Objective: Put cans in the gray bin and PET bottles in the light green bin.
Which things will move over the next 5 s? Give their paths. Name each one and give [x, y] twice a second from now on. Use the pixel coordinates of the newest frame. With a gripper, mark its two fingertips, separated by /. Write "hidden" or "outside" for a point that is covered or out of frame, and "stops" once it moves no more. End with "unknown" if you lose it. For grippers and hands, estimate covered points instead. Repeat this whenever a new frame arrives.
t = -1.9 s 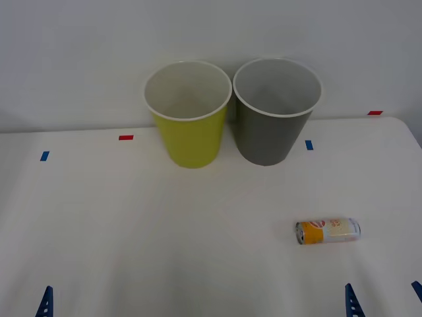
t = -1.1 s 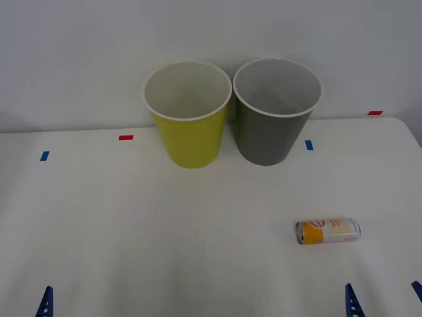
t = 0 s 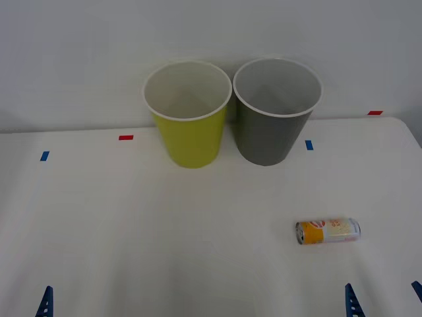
robot's right gripper: [352, 289]/[413, 286] [352, 289]/[413, 286] [352, 291]/[413, 290] [348, 280]/[407, 275] [360, 261]/[413, 262] [362, 239]/[406, 247] [359, 234]/[399, 253] [362, 211]/[388, 252] [360, 200]/[369, 247] [352, 203]/[359, 250] [339, 204]/[347, 248]

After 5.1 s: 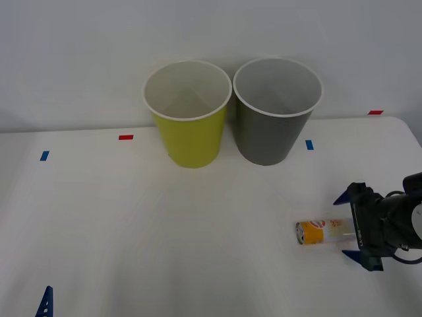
orange and white drink can: [328, 231] [328, 231] [328, 231] [328, 231] [328, 232] [330, 235] [332, 237] [343, 234] [360, 233] [364, 207] [367, 179]
robot's right gripper: [336, 205]/[344, 248] [331, 210]/[340, 253] [323, 215]/[332, 258] [321, 216]/[330, 258] [320, 216]/[330, 258] [326, 230]/[329, 241] [329, 236]/[330, 238] [341, 230]/[342, 231] [357, 224]/[358, 225] [371, 206]/[373, 207] [359, 172]/[361, 172]

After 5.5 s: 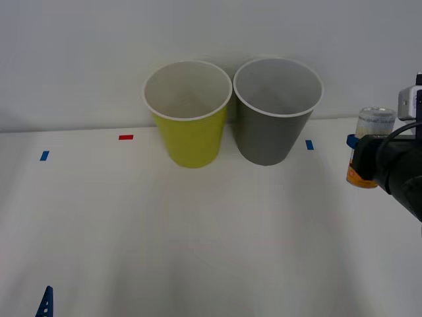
orange and white drink can: [370, 148] [352, 115] [335, 64] [319, 37] [303, 29] [290, 34] [278, 71] [268, 114] [269, 123] [271, 126] [271, 126]
robot's right gripper: [361, 136]/[363, 136] [340, 102]/[342, 101] [320, 45]/[323, 44] [304, 25]/[306, 24] [293, 18]/[295, 18] [279, 21]/[281, 20] [272, 25]/[276, 24] [253, 30]/[294, 19] [251, 31]/[297, 18] [266, 32]/[315, 22] [317, 57]/[371, 52]

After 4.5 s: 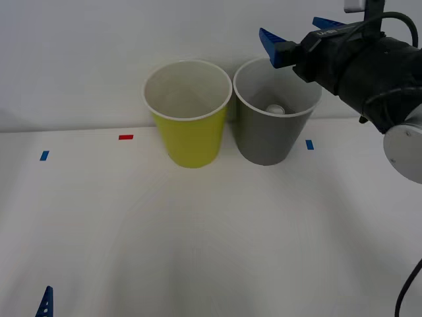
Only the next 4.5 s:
robot's right gripper: [264, 31]/[313, 21] [314, 55]/[368, 50] [335, 73]/[391, 71] [330, 94]/[383, 92] [330, 133]/[381, 133] [325, 132]/[375, 135] [327, 156]/[380, 151] [337, 204]/[395, 195] [340, 249]/[401, 243] [339, 268]/[401, 261]

